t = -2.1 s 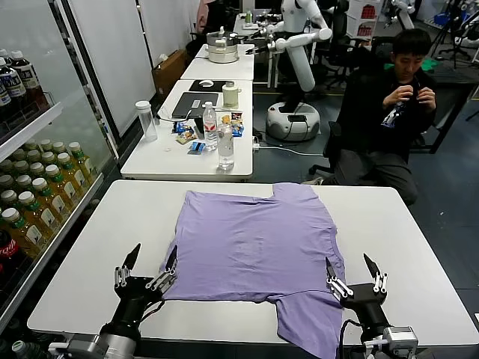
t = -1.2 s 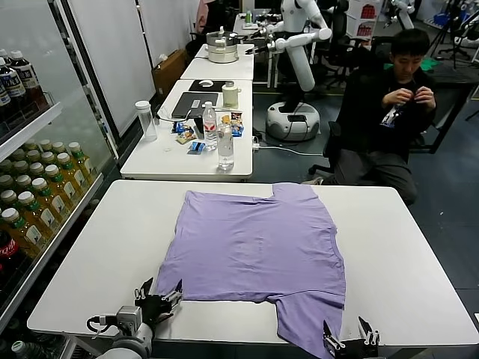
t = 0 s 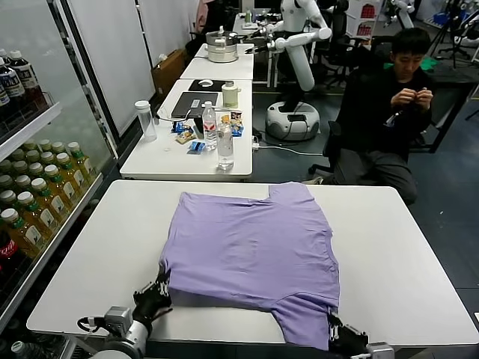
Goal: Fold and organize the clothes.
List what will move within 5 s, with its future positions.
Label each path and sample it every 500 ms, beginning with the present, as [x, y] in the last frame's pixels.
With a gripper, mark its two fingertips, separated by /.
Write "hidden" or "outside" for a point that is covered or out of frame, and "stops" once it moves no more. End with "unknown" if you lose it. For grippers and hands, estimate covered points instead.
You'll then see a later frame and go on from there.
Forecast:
purple T-shirt: [255, 254] [252, 235] [250, 224] [250, 225] [250, 226] [249, 226] [249, 226] [252, 241] [254, 261] [254, 268] [254, 268]
robot's left gripper: [167, 272]/[169, 272] [164, 243]/[166, 243] [167, 232]/[169, 232] [162, 232]/[173, 233] [148, 238]/[175, 239] [159, 241]/[174, 242] [168, 245]/[171, 245] [173, 258]/[175, 258] [163, 282]/[166, 282] [138, 275]/[162, 276] [137, 238]/[167, 238]
robot's right gripper: [335, 297]/[333, 297] [336, 248]/[334, 249] [325, 228]/[323, 228] [329, 231]/[314, 234] [340, 247]/[313, 250] [331, 256]/[317, 256] [326, 260]/[324, 260] [333, 273]/[330, 273] [346, 292]/[341, 293] [352, 263]/[328, 269] [331, 222]/[305, 226]

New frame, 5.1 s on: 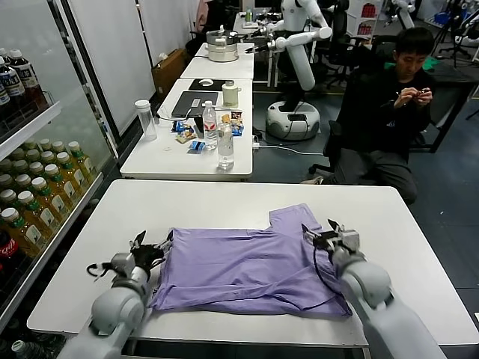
purple T-shirt: [254, 268] [254, 268] [254, 268] [254, 268] [252, 266] [254, 270] [255, 275] [255, 279] [255, 280] [255, 280] [248, 279]
robot's left gripper: [142, 234]/[170, 234] [157, 227]/[183, 227] [163, 231]/[180, 232] [176, 236]/[179, 236] [170, 223]/[172, 223] [173, 228]/[175, 228] [171, 249]/[173, 249] [171, 258]/[178, 259] [159, 257]/[184, 259] [155, 274]/[186, 272] [162, 279]/[178, 277]
robot's right gripper: [327, 217]/[302, 220] [318, 205]/[294, 207] [309, 215]/[296, 215] [302, 219]/[298, 219] [305, 209]/[304, 209] [321, 212]/[319, 213] [334, 233]/[332, 233] [334, 242]/[327, 243] [345, 245]/[321, 248] [350, 247]/[321, 251] [352, 246]/[322, 250]

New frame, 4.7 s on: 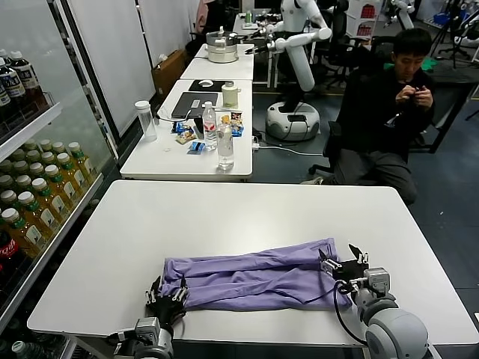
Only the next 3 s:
purple T-shirt: [255, 280] [243, 278] [189, 273] [176, 268] [189, 269] [202, 270] [212, 271]
robot's left gripper: [157, 278]/[184, 276] [163, 278]/[171, 277] [117, 263]/[120, 262] [89, 232]/[92, 231] [156, 226]/[159, 225] [209, 237]/[211, 236] [218, 245]/[234, 241]
robot's right gripper: [352, 247]/[322, 251] [352, 245]/[322, 249] [351, 241]/[321, 245] [352, 239]/[322, 243] [355, 236]/[325, 241] [356, 235]/[326, 240] [351, 234]/[322, 239]

